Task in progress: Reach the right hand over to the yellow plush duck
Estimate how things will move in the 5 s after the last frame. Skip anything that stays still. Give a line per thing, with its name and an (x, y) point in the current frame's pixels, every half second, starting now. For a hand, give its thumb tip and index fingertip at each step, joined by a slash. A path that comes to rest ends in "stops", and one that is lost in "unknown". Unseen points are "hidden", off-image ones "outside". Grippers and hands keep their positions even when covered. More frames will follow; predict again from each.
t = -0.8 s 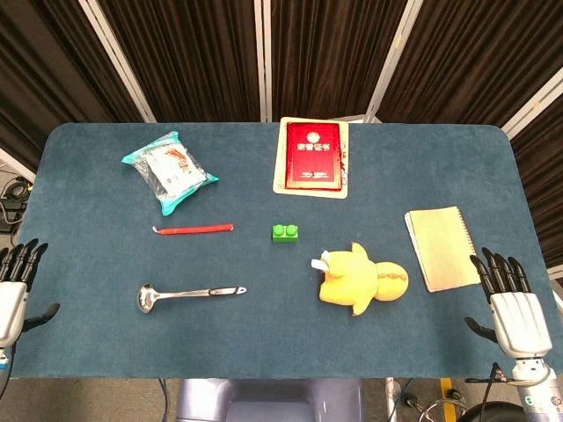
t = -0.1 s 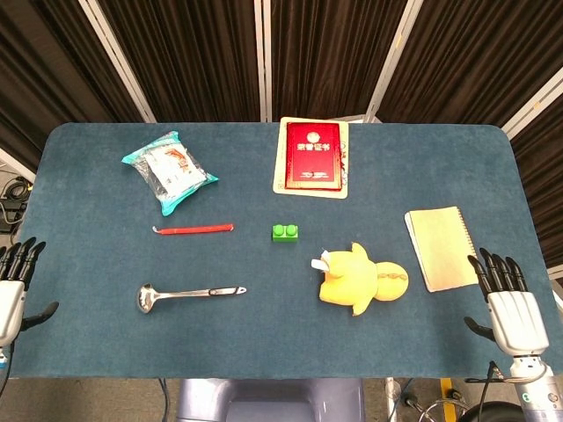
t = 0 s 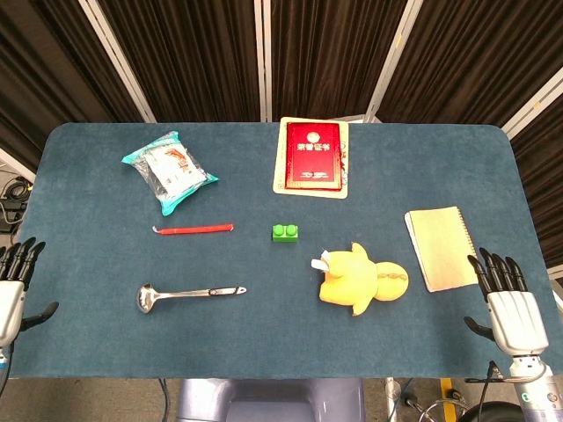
yellow plush duck: (360, 279) (360, 279) (360, 279) (360, 279) (360, 279) (359, 279) (360, 275) (356, 277) (348, 277) (355, 275) (355, 274)
right robot hand: (465, 317)/(468, 256) (463, 318)/(465, 257) (442, 292)/(434, 251) (401, 292)/(390, 253) (367, 293)/(354, 255) (364, 295)/(352, 257) (379, 290)/(369, 253) (364, 296)/(353, 259) (351, 299)/(339, 262) (371, 293)/(361, 255) (395, 289)/(384, 249)

